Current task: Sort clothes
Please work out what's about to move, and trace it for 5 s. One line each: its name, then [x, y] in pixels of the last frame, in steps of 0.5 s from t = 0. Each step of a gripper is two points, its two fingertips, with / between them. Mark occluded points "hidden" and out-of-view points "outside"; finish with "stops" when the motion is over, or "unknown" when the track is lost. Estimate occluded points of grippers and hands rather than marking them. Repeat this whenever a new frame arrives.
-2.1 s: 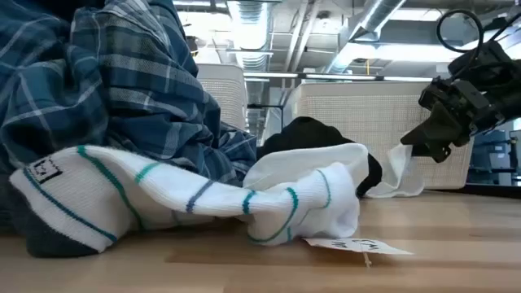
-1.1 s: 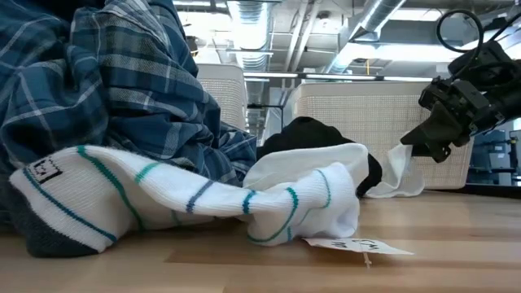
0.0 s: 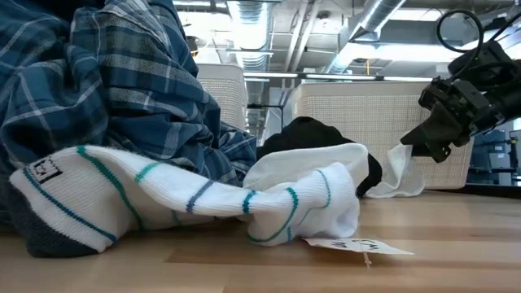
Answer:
robot's left gripper: [81, 44]/[34, 21] [81, 44]/[34, 21] [81, 44]/[34, 21] [81, 44]/[34, 21] [81, 44]/[34, 21] [81, 45]/[34, 19] [83, 33]/[36, 4] [84, 8]/outside outside outside outside

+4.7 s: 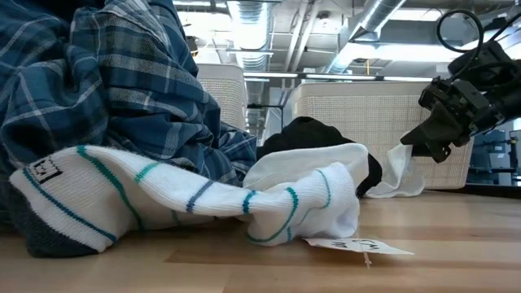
blue plaid shirt: [112, 112] [112, 112] [112, 112] [112, 112] [112, 112] [112, 112] [112, 112] [109, 113] [116, 123] [132, 139] [140, 134]
striped white sock with grey toe: [177, 199] [177, 199] [177, 199] [177, 199] [177, 199] [177, 199] [177, 199] [176, 199] [211, 202] [271, 205] [296, 206]
plain white sock with paper tag: [305, 179] [305, 179] [305, 179] [305, 179] [305, 179] [305, 179] [305, 179] [305, 179] [324, 182] [355, 186] [368, 188]
robot's left gripper: outside outside outside outside outside outside outside [132, 30]/outside [124, 151]/[16, 136] [116, 233]/[38, 252] [101, 228]/[76, 234]

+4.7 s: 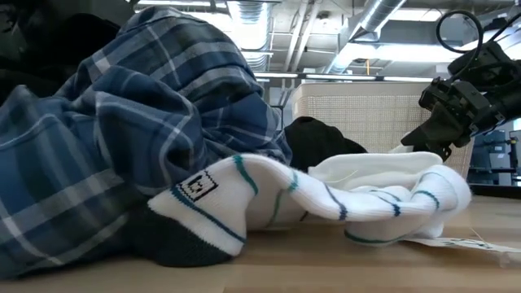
blue plaid shirt: [138, 145] [142, 127] [145, 109] [148, 91] [146, 95] [145, 98] [145, 98] [145, 98] [150, 93] [149, 89] [120, 94]
small white sock: [396, 173] [393, 161] [389, 148] [386, 136] [400, 158] [411, 173] [415, 177] stops
robot's left gripper: [102, 231]/[67, 239] [109, 211]/[84, 216] [137, 85]/[115, 79] outside [142, 7]/outside [141, 6]/outside [141, 7]/outside [141, 8]/outside outside outside outside
robot's right gripper: [402, 143]/[398, 154] [402, 143]/[398, 154] [399, 140]/[397, 152] [384, 91]/[380, 109] [407, 140]/[406, 158] [420, 173]/[424, 185] [410, 154]/[414, 164] [406, 82]/[401, 97] outside/[373, 11] [266, 23]/[259, 52] [173, 76]/[191, 94]

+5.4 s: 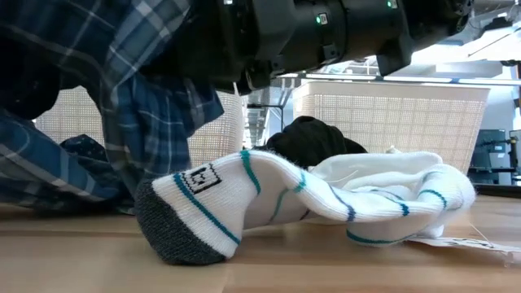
blue plaid shirt: [98, 98] [88, 94] [80, 91] [74, 90] [65, 88] [55, 57] [60, 26] [119, 24] [165, 39] [189, 63] [179, 65]
robot's left gripper: outside outside outside outside outside outside outside outside outside [186, 30]/[188, 31] [177, 49]/[178, 44]
robot's right gripper: [141, 65]/[150, 72] [141, 42]/[141, 42] [136, 17]/[137, 18] outside outside outside outside outside outside [212, 57]/[212, 57] [215, 80]/[216, 81]

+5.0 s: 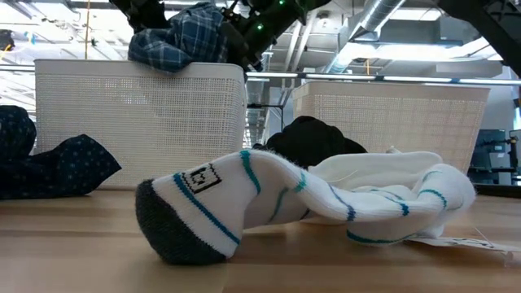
blue plaid shirt: [179, 65] [172, 64] [169, 63] [171, 63] [173, 62] [175, 67] [178, 87] [176, 115] [173, 138] stops
robot's left gripper: [177, 49]/[178, 44] [156, 52]/[158, 48] [151, 42]/[151, 35] [156, 42]/[155, 33] [173, 25]/[173, 24] [160, 48]/[162, 48] [155, 70]/[156, 70] [148, 53]/[145, 39] [159, 50]/[155, 33] [141, 32]/[126, 8] outside
robot's right gripper: [215, 80]/[216, 81] [210, 76]/[212, 78] [202, 68]/[208, 73] [188, 51]/[192, 55] [187, 42]/[187, 42] [201, 41]/[201, 41] [198, 48]/[200, 50] [195, 49]/[204, 63] [182, 17]/[189, 39] [179, 6]/[179, 32] outside

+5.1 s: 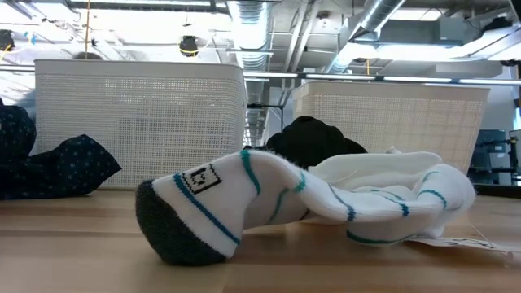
striped white sock with grey toe: [300, 205] [300, 205] [300, 205] [300, 205] [301, 205] [315, 205] [329, 204] [338, 181] [274, 119] [238, 74] [234, 45]
robot's left gripper: outside outside outside [133, 0]/outside [202, 57]/[113, 17] [243, 94]/[148, 57] [272, 180]/[208, 191] [276, 176]/[275, 176] outside outside outside
robot's right gripper: outside outside outside/[358, 7] outside/[386, 6] outside outside outside outside outside outside outside

